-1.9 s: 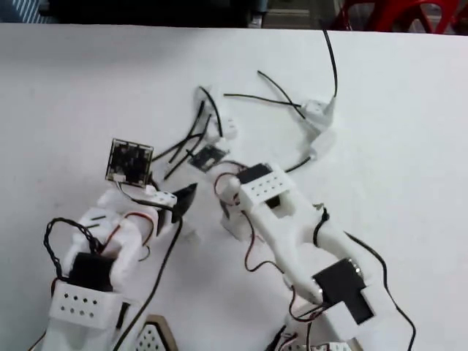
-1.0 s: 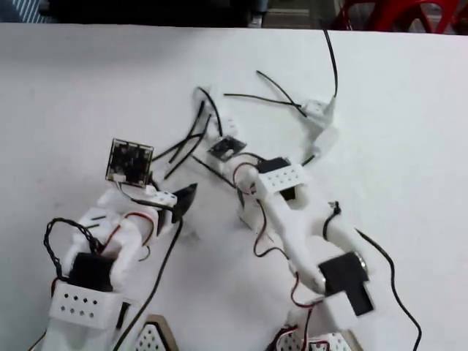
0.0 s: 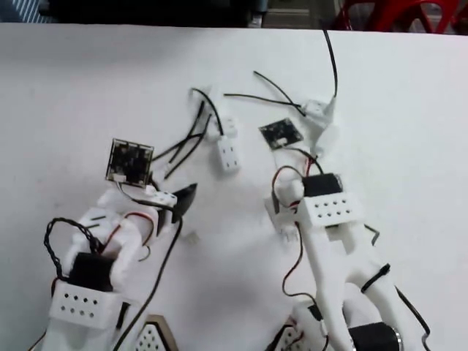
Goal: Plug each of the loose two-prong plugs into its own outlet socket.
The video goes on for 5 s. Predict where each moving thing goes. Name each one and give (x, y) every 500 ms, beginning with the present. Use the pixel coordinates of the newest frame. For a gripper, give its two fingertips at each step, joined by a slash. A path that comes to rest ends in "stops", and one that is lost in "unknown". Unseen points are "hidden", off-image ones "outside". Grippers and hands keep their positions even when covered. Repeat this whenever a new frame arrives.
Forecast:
white two-prong plug with black cord: (284, 207) (285, 207) (286, 207) (281, 208) (275, 214) (275, 216) (276, 217) (276, 223) (278, 225) stops
right gripper: (278, 217)/(294, 214) (279, 221)/(295, 218) (280, 225)/(296, 222) (275, 222)/(293, 219) (269, 227)/(291, 222) (268, 230)/(292, 225) (268, 233)/(293, 227) (267, 239)/(292, 231) (274, 242)/(297, 236) (278, 242)/(299, 237) (273, 246)/(292, 241)

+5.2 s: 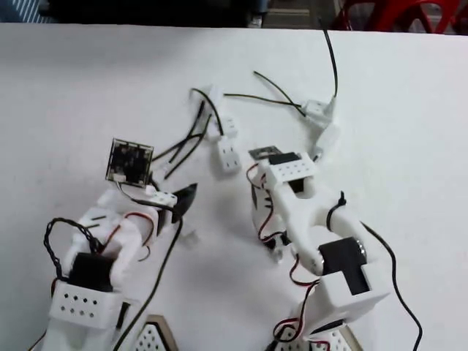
white two-prong plug with black cord: (276, 228) (277, 230) (277, 231) (276, 231) (275, 221) (265, 200) (222, 194) (206, 207) (203, 211) (224, 199) (259, 176)
left gripper: (151, 173)/(197, 184) (151, 173)/(197, 184) (151, 173)/(197, 184) (151, 173)/(197, 184) (151, 173)/(197, 184) (151, 173)/(197, 184) (151, 173)/(197, 184) (155, 175)/(200, 187) (161, 177)/(205, 192) (157, 176)/(201, 189) (149, 172)/(196, 183)
right gripper: (271, 248)/(289, 242) (272, 248)/(288, 243) (273, 248)/(287, 244) (273, 248)/(286, 244) (272, 237)/(286, 234) (263, 216)/(277, 212) (223, 216)/(236, 208) (206, 225)/(219, 216) (200, 226)/(213, 218) (213, 212)/(227, 205) (241, 185)/(257, 181)

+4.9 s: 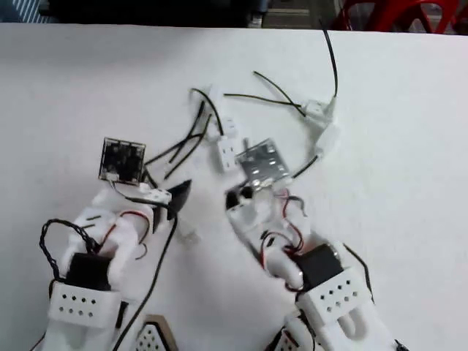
white two-prong plug with black cord: (246, 181) (308, 159) (316, 158) (324, 156) (328, 155) (330, 155) (334, 156) (317, 161) (299, 166) (264, 179) (221, 192)
white outlet socket with curved black cord: (225, 143) (225, 143) (225, 143) (225, 143) (225, 143) hidden hidden hidden hidden (228, 187) (228, 187)
left gripper: (146, 171)/(191, 180) (164, 175)/(218, 193) (179, 162)/(225, 176) (195, 150)/(231, 160) (209, 149)/(239, 158) (221, 170)/(248, 184) (213, 182)/(237, 195) (189, 167)/(210, 177) (164, 152)/(183, 160) (136, 153)/(153, 157) (114, 174)/(129, 176)
right gripper: (230, 192)/(246, 187) (286, 156)/(301, 158) (296, 152)/(310, 155) (306, 148)/(318, 152) (312, 146)/(323, 151) (314, 146)/(325, 151) (319, 148)/(330, 153) (301, 157)/(313, 160) (282, 166)/(297, 166) (252, 182)/(266, 179) (216, 198)/(228, 190)

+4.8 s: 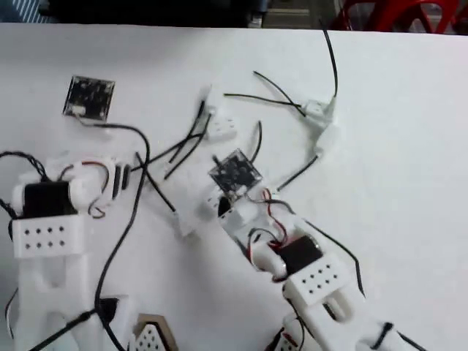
white two-prong plug with black cord: (227, 193) (212, 191) (210, 193) (212, 195) (213, 196) (213, 195) (212, 192) (211, 187) (206, 179) (203, 174) (207, 180)
left gripper: (116, 167)/(130, 170) (113, 185)/(128, 187) (112, 189)/(128, 191) stops
right gripper: (222, 199)/(234, 191) (207, 198)/(219, 189) (206, 200)/(217, 191) (207, 202)/(219, 194) (208, 202)/(219, 194) (208, 200)/(219, 191) stops

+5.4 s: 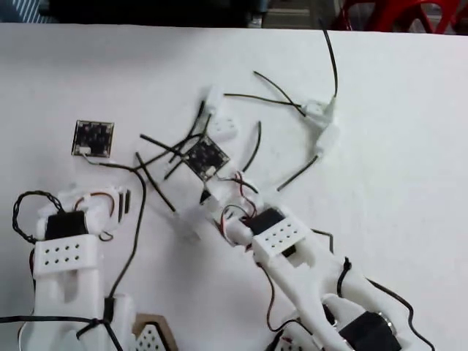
white two-prong plug with black cord: (202, 175) (205, 181) (206, 188) (205, 195) (205, 199) (211, 195) (214, 205) (215, 197) (227, 153) (259, 132) (298, 137)
white outlet socket with curved black cord: (228, 187) (228, 187) (228, 188) (227, 188) (226, 188) (228, 187) (229, 188) (230, 187) (244, 161) (273, 135) (308, 119)
right gripper: (203, 195)/(215, 186) (206, 197)/(218, 189) (207, 200)/(218, 192) (205, 204)/(217, 196) (205, 206)/(217, 198) (209, 203)/(221, 195) (208, 209)/(220, 200) (211, 207)/(223, 198) (222, 164)/(235, 156) (250, 136)/(266, 130) (287, 132)/(305, 129)

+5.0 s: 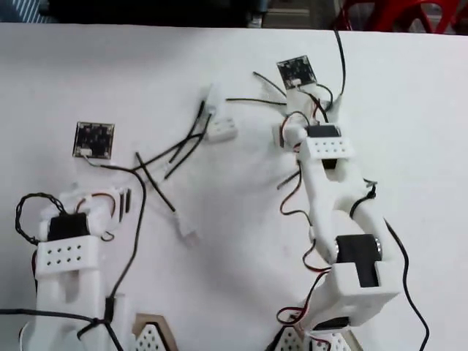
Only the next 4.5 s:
white two-prong plug with black cord: (298, 137) (283, 143) (272, 148) stops
white outlet socket with curved black cord: (308, 119) (301, 122) (295, 124) stops
left gripper: (114, 191)/(130, 193) (111, 190)/(127, 192) (106, 190)/(122, 191) (95, 191)/(111, 190) (92, 190)/(109, 188) stops
right gripper: (287, 132)/(305, 129) (244, 145)/(265, 137) (200, 168)/(223, 155) (164, 225)/(183, 203) (168, 227)/(186, 206) (170, 228)/(187, 209) (165, 222)/(181, 207) (169, 224)/(182, 212) stops

